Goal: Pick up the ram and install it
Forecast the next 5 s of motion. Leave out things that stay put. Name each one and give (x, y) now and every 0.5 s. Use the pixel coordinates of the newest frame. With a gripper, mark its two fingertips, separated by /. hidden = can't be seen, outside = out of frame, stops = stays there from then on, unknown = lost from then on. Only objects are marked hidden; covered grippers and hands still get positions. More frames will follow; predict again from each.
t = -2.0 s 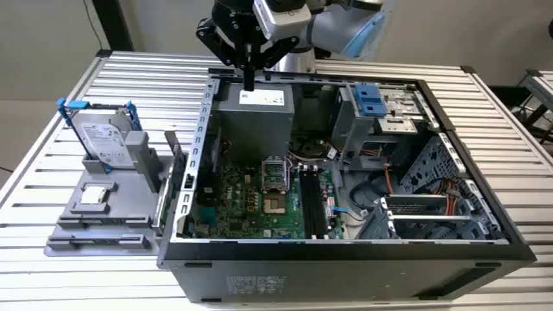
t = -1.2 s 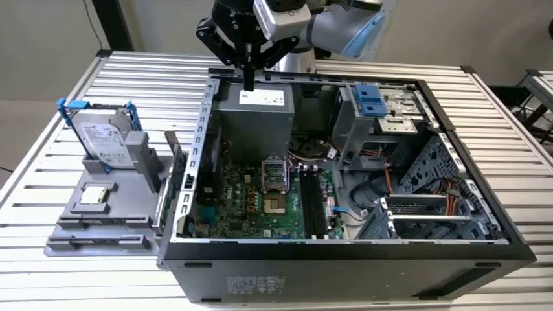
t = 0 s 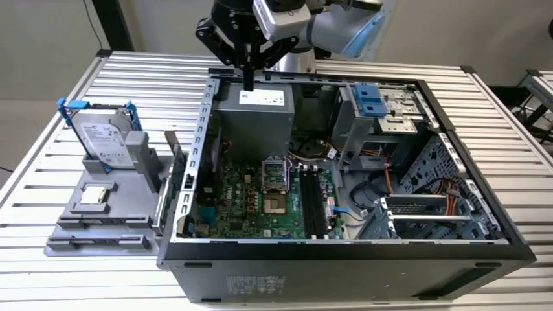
gripper: (250, 88)/(250, 88) (247, 88)/(247, 88) (241, 88)/(241, 88) (235, 88)/(235, 88) (227, 88)/(227, 88) (219, 88)/(219, 88) (212, 88)/(212, 88) (203, 87)/(203, 87) (195, 87)/(195, 87) (188, 87)/(188, 87) (181, 87)/(181, 87)

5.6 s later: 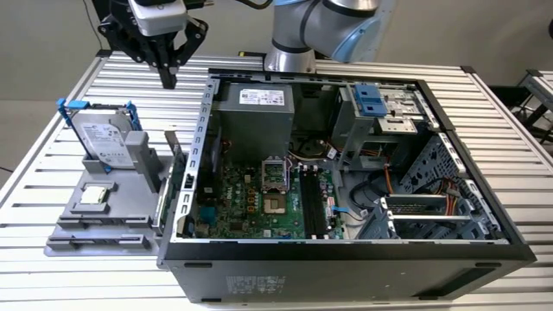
gripper: (172, 87)/(172, 87) (164, 87)/(164, 87) (157, 86)/(157, 86) (147, 86)/(147, 86) (137, 86)/(137, 86) (127, 86)/(127, 86) (117, 85)/(117, 85) (109, 85)/(109, 85) (105, 85)/(105, 85) (102, 84)/(102, 84) (98, 84)/(98, 84)

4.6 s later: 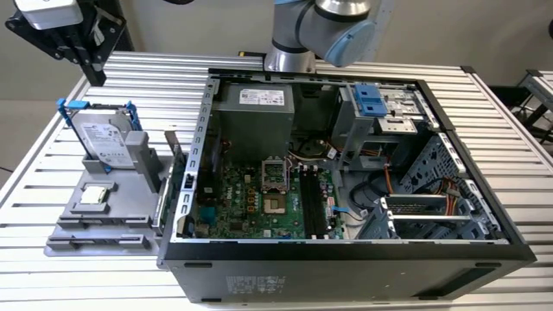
gripper: (101, 84)/(101, 84) (97, 84)/(97, 84) (92, 83)/(92, 83) (88, 82)/(88, 82) (83, 82)/(83, 82) (83, 82)/(83, 82) (80, 84)/(80, 84) (77, 88)/(77, 88) (74, 93)/(74, 93) (70, 100)/(70, 100) (64, 109)/(64, 109)

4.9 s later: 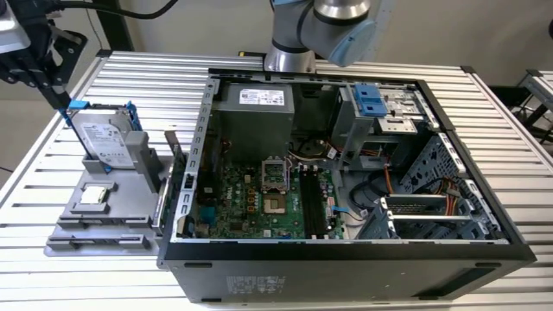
gripper: (65, 107)/(65, 107) (60, 116)/(60, 116) (55, 124)/(55, 124) (50, 132)/(50, 132) (47, 137)/(47, 137) (41, 140)/(41, 140) (36, 144)/(36, 144) (32, 149)/(32, 149) stops

